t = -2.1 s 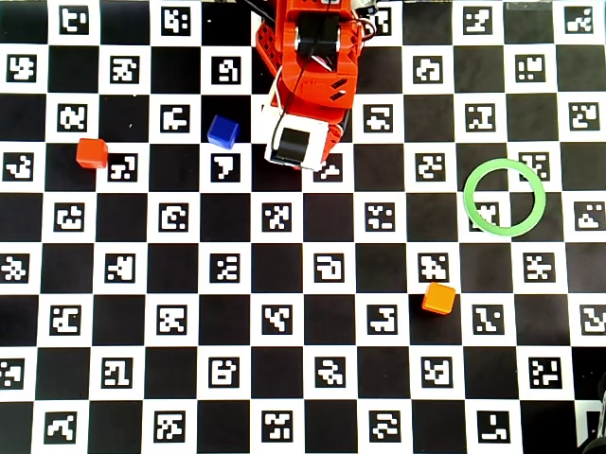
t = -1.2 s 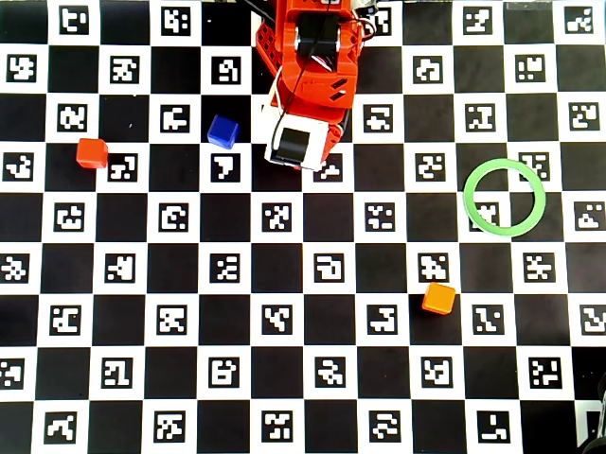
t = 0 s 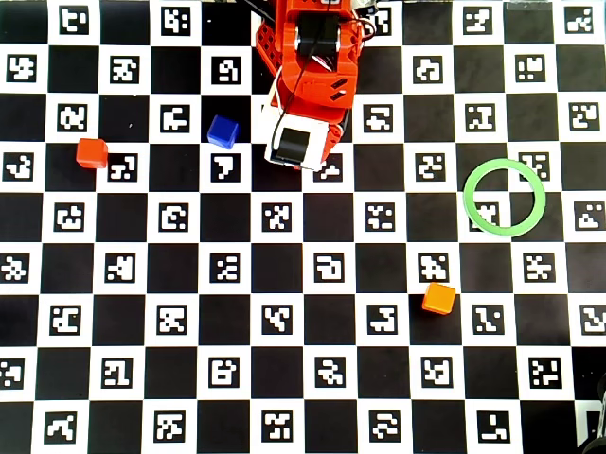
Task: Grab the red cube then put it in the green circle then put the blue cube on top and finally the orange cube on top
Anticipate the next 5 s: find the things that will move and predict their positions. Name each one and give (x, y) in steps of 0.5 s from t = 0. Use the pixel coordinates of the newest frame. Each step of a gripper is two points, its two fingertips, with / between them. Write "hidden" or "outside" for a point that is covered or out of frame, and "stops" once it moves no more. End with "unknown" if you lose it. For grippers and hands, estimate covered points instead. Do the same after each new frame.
red robot gripper: (297, 168)/(299, 160) (297, 168)/(299, 160) (297, 168)/(299, 160) (297, 168)/(299, 160) (297, 168)/(298, 159) (292, 172)/(290, 160) (270, 184)/(267, 163) (152, 224)/(161, 166) (82, 193)/(96, 141) (81, 181)/(88, 131) (89, 183)/(93, 133)

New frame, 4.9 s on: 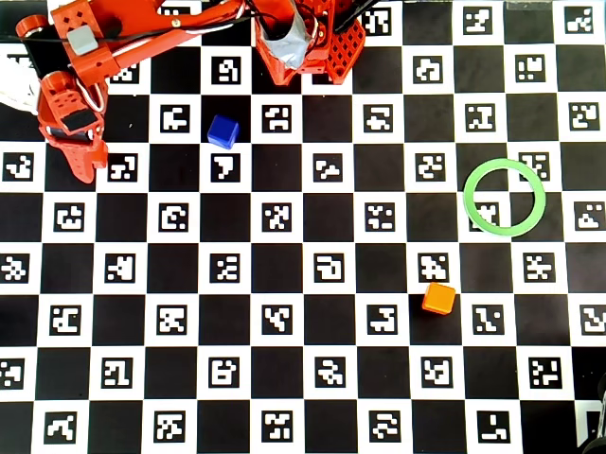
red robot gripper: (89, 183)/(93, 132) (90, 185)/(94, 135) (86, 191)/(91, 138) (90, 190)/(94, 139) (93, 184)/(96, 139) (95, 174)/(98, 140) (92, 166)/(95, 135) (106, 178)/(112, 147) (157, 210)/(167, 180) (255, 237)/(260, 206) (370, 238)/(370, 208)

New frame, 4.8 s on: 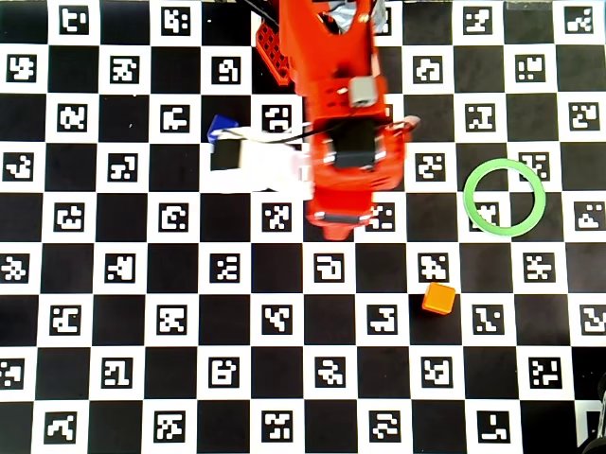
red cube: hidden hidden (504, 209) (504, 207) (505, 205) (506, 203) (505, 198) (507, 194) stops
red robot gripper: (335, 237)/(336, 207) (421, 238)/(420, 209) (511, 233)/(508, 201) (512, 230)/(508, 198) (513, 226)/(508, 195) (513, 223)/(508, 192) (514, 217)/(509, 187) (517, 213)/(511, 183) stops

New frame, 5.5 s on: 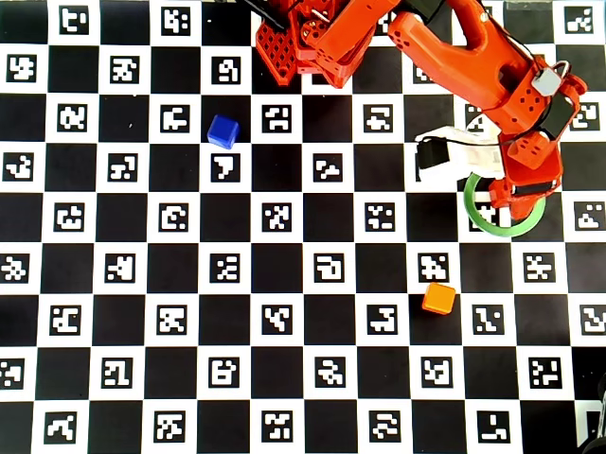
red robot gripper: (518, 219)/(513, 181) (512, 231)/(510, 181) (512, 232)/(506, 179) (483, 243)/(473, 184) (393, 255)/(391, 191) (280, 247)/(290, 186) (205, 226)/(223, 171) (190, 200)/(211, 149) (207, 182)/(225, 131) (219, 163)/(233, 116) (218, 162)/(233, 116)

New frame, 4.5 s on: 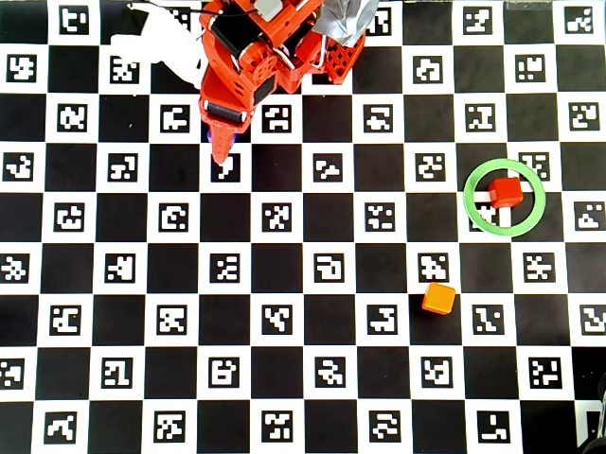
blue cube: (223, 131) (223, 131) (223, 131) (223, 131) (223, 131) (224, 130) (226, 133) (229, 138) (242, 148) (273, 165) (323, 183)
red robot gripper: (219, 163)/(233, 116) (218, 162)/(233, 116) (218, 166)/(233, 119) (217, 167)/(232, 120) (212, 166)/(229, 119) (216, 152)/(229, 117) (218, 152)/(231, 121) (220, 157)/(233, 126) (234, 167)/(246, 136) (265, 184)/(276, 153) (318, 204)/(325, 171)

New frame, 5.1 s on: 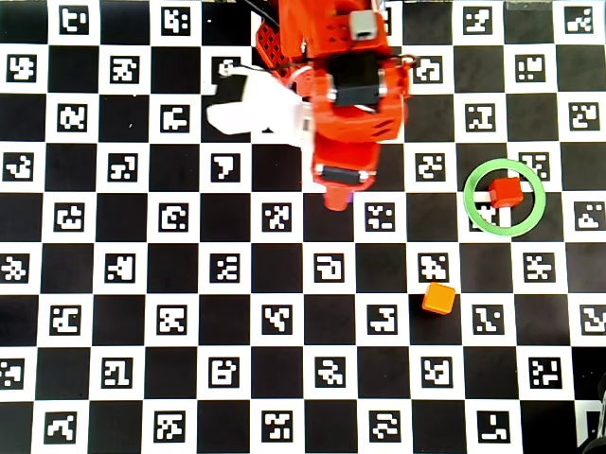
blue cube: (339, 186) (424, 184) (489, 180) (521, 184) (529, 198) (524, 188) (516, 188) (515, 187) (513, 187) hidden hidden
red robot gripper: (335, 208)/(341, 175) (423, 207)/(425, 173) (494, 203)/(492, 169) (527, 207)/(524, 173) (531, 221)/(531, 187) (527, 211)/(526, 177) (522, 210)/(519, 176) (521, 210)/(517, 176) (514, 223)/(516, 174) (503, 233)/(508, 176) (489, 240)/(495, 182)

